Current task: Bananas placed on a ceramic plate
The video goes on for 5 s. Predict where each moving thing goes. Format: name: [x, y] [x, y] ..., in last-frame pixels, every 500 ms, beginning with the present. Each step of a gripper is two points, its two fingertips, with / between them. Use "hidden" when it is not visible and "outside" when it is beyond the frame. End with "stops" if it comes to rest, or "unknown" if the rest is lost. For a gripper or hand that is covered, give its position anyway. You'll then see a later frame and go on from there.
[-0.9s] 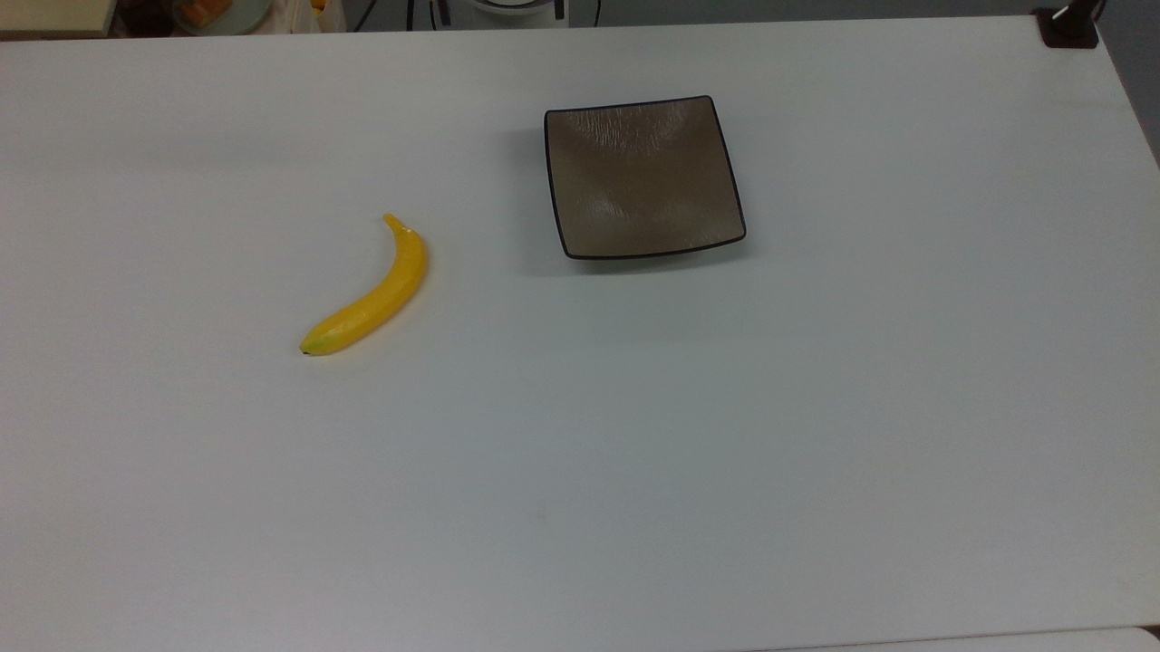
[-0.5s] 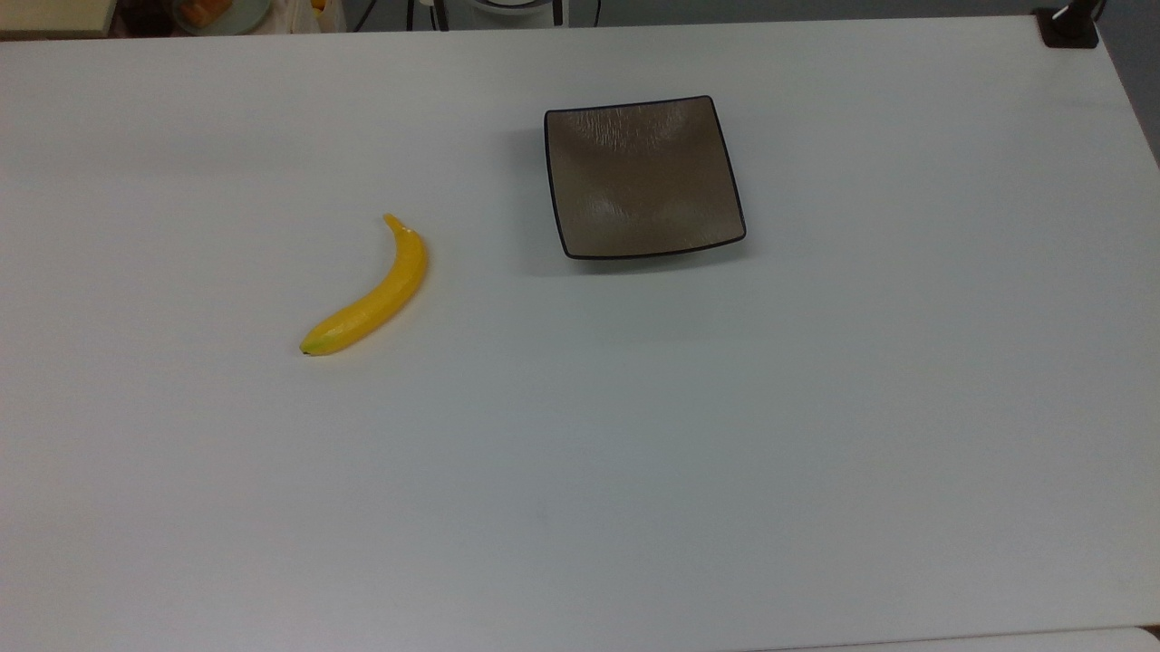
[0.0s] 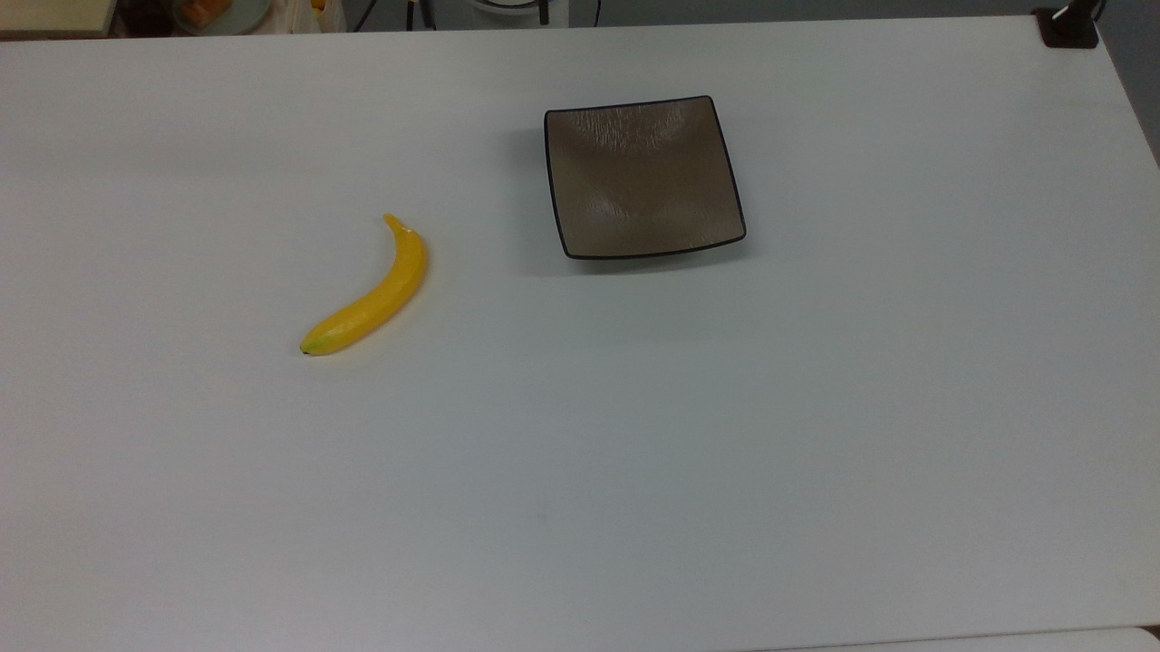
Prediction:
yellow banana: [379, 299] [379, 299] [379, 299] [379, 299] [379, 299] [379, 299] [379, 299] [364, 299] [364, 292] [411, 191] [531, 126]
gripper: [436, 20]/[540, 18] [318, 13]/[418, 35] [267, 73]/[354, 103] [290, 168]/[368, 200] [309, 233]/[380, 265] [326, 281]/[392, 312] [333, 294]/[394, 323] [350, 305]/[380, 319] [356, 302]/[379, 313] [395, 202]/[423, 211] [536, 128]/[564, 137]

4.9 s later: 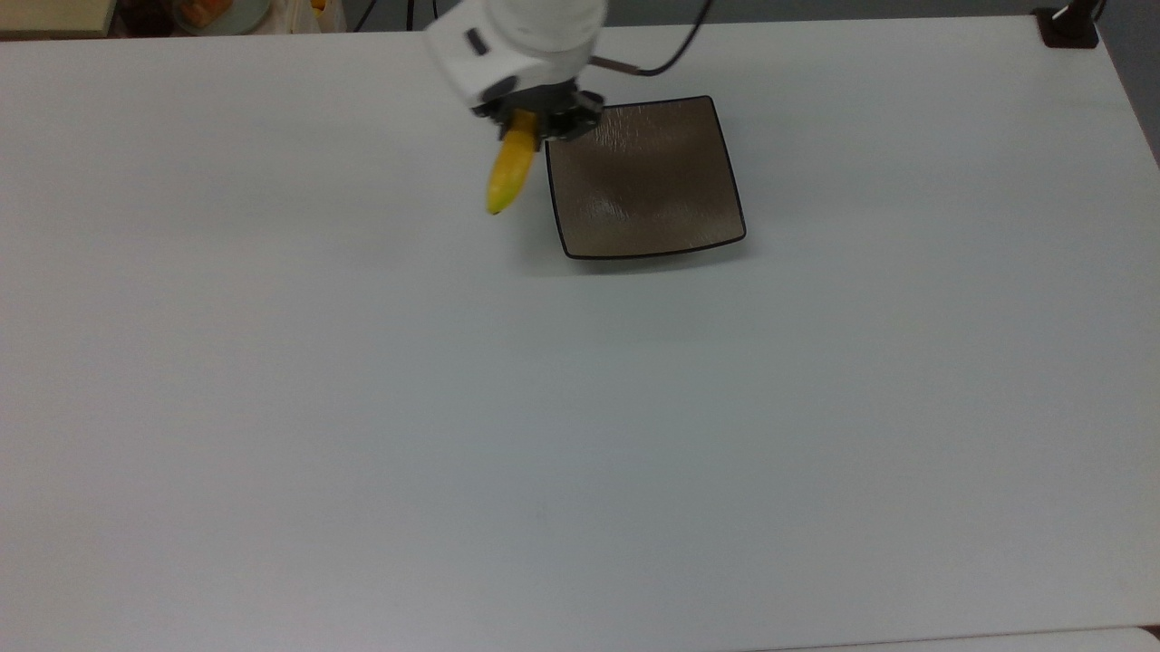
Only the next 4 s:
yellow banana: [518, 129] [590, 115] [619, 139] [625, 155] [642, 166] [649, 170] stops
gripper: [511, 133]/[539, 142] [594, 120]/[619, 132] [608, 161]/[629, 174] [613, 174]/[635, 188] [603, 162]/[658, 196] [598, 136]/[668, 181] [518, 28]/[601, 70] [421, 6]/[517, 26] [418, 40]/[519, 36]

